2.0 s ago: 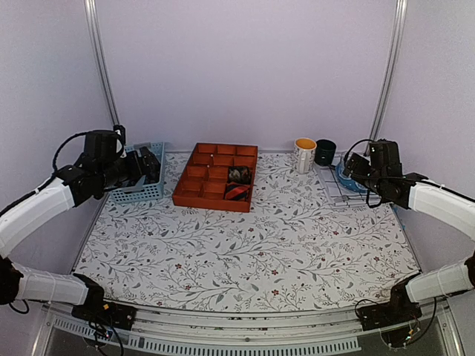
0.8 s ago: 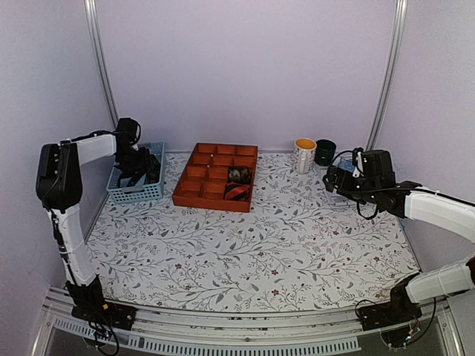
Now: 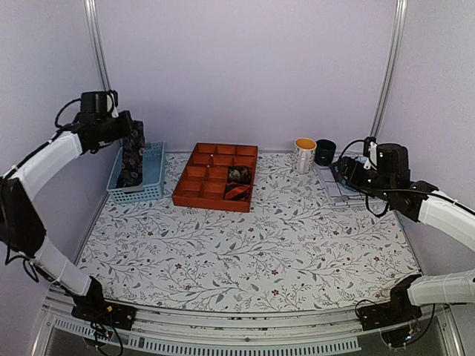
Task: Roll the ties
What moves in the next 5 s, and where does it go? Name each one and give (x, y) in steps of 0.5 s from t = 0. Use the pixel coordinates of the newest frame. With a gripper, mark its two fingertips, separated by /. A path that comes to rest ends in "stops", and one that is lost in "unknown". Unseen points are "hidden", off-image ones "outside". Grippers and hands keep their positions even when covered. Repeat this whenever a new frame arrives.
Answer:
dark floral tie: (132, 156) (163, 164) (219, 250) (226, 263) (226, 263) (226, 263) (226, 263) (227, 262) (229, 236) (298, 152) (318, 211)
robot's left gripper: (132, 125)/(133, 125) (124, 45)/(124, 45) (182, 217)/(203, 214) (184, 255)/(207, 260) (152, 252)/(171, 248) (137, 244)/(154, 238) (145, 247)/(165, 243) (148, 245)/(167, 242) (145, 215)/(166, 211) (194, 237)/(220, 242) (219, 253)/(244, 263)
robot's right gripper: (331, 166)/(353, 176) (347, 145)/(368, 158) (330, 179)/(351, 188) (274, 251)/(296, 247) (207, 288)/(220, 269) (194, 306)/(201, 286) (203, 301)/(208, 285) (204, 289)/(205, 288) (197, 189)/(198, 188) (353, 63)/(354, 64) (342, 130)/(343, 130)

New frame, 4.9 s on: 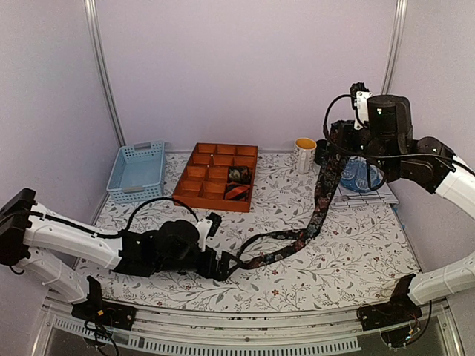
dark floral tie: (318, 210) (321, 217) (321, 219) (321, 220) (312, 223) (300, 219) (294, 239) (291, 242) (285, 240) stops
robot's left gripper: (216, 254)/(241, 263) (227, 257)/(247, 268) (230, 254)/(247, 270) (243, 257)/(246, 260) (223, 238)/(224, 239) (172, 223)/(173, 223) (176, 257)/(176, 257) (185, 236)/(186, 236) (179, 241)/(179, 241) (166, 244)/(171, 242) (154, 241)/(176, 230)
robot's right gripper: (341, 128)/(342, 128) (343, 140)/(344, 141) (345, 146)/(346, 146) (346, 151)/(347, 151) (367, 158)/(368, 159) (391, 191)/(392, 192) (386, 218)/(387, 218) (378, 228)/(378, 229) (375, 222)/(388, 235) (351, 208)/(362, 215) (358, 228)/(361, 231)

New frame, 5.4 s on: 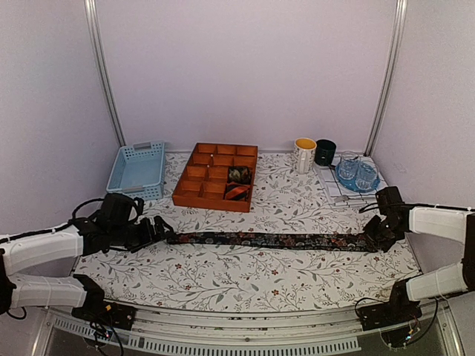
robot's left gripper: (150, 241)/(173, 231) (150, 241)/(172, 231) (151, 241)/(172, 231) (149, 239)/(170, 229) (156, 243)/(175, 236) (168, 246)/(181, 243) (176, 234)/(180, 233) (164, 236)/(180, 232) (161, 233)/(179, 227) (169, 230)/(180, 226) (171, 228)/(182, 224)
robot's right gripper: (369, 238)/(371, 241) (373, 218)/(380, 226) (372, 236)/(375, 240) (375, 236)/(380, 242) (336, 197)/(346, 205) (285, 221)/(297, 223) (254, 214)/(267, 213) (238, 215)/(251, 212) (238, 229)/(249, 225) (238, 235)/(249, 230) (238, 234)/(248, 230)

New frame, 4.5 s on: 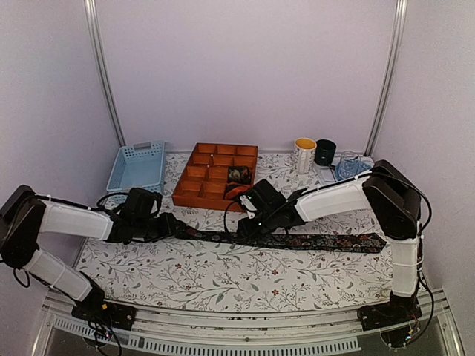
robot's left gripper: (169, 230)/(181, 226) (171, 229)/(181, 225) (159, 220)/(175, 213) (174, 215)/(174, 215) (178, 228)/(178, 228) (172, 231)/(173, 231) (170, 233)/(171, 233) (174, 237)/(174, 237) (183, 244)/(184, 244) (176, 238)/(191, 235) (175, 233)/(179, 232)
robot's right gripper: (238, 235)/(249, 230) (238, 234)/(248, 230) (235, 224)/(246, 219) (238, 219)/(250, 215) (248, 225)/(260, 222) (313, 183)/(327, 187) (357, 227)/(366, 234) (364, 233)/(372, 241) (376, 235)/(383, 245) (339, 196)/(354, 207) (282, 213)/(295, 216)

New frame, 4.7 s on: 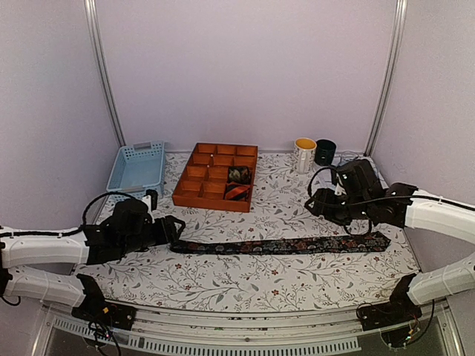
robot's left gripper: (168, 228)/(185, 225) (178, 240)/(179, 240) (179, 244)/(179, 243) (157, 227)/(177, 221) (148, 248)/(165, 239) (161, 249)/(170, 245) (165, 249)/(172, 246) (169, 248)/(169, 248) (154, 242)/(171, 235) (151, 243)/(170, 236) (155, 245)/(173, 237)
robot's right gripper: (306, 205)/(322, 211) (264, 210)/(276, 212) (250, 211)/(262, 212) (230, 195)/(244, 195) (193, 225)/(203, 224) (197, 243)/(202, 243) (199, 247)/(203, 247) (202, 251)/(206, 251) (191, 240)/(195, 240) (179, 225)/(184, 224) (188, 239)/(191, 239)

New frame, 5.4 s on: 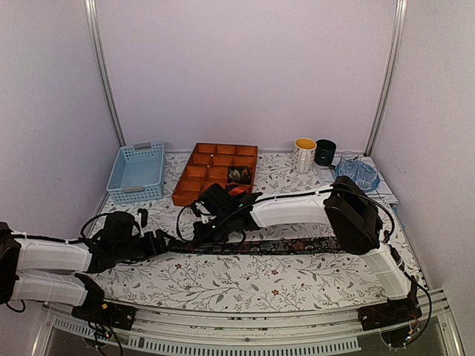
dark floral tie: (292, 245) (292, 245) (291, 246) (290, 246) (289, 246) (289, 246) (288, 246) stops
robot's left gripper: (159, 247)/(175, 240) (164, 247)/(178, 240) (169, 247)/(179, 242) (167, 244)/(178, 236) (169, 244)/(172, 242) (169, 243)/(170, 242) (170, 240)/(171, 240) (176, 239)/(177, 239) (174, 238)/(174, 238) (169, 239)/(169, 239) (175, 238)/(176, 238)
robot's right gripper: (193, 244)/(194, 244) (197, 248)/(197, 248) (195, 248)/(195, 248) (194, 248)/(195, 248) (194, 248)/(194, 248) (194, 248)/(194, 248) (194, 248)/(194, 248) (182, 249)/(182, 249) (182, 251)/(182, 251) (187, 253)/(187, 253) (209, 251)/(210, 251)

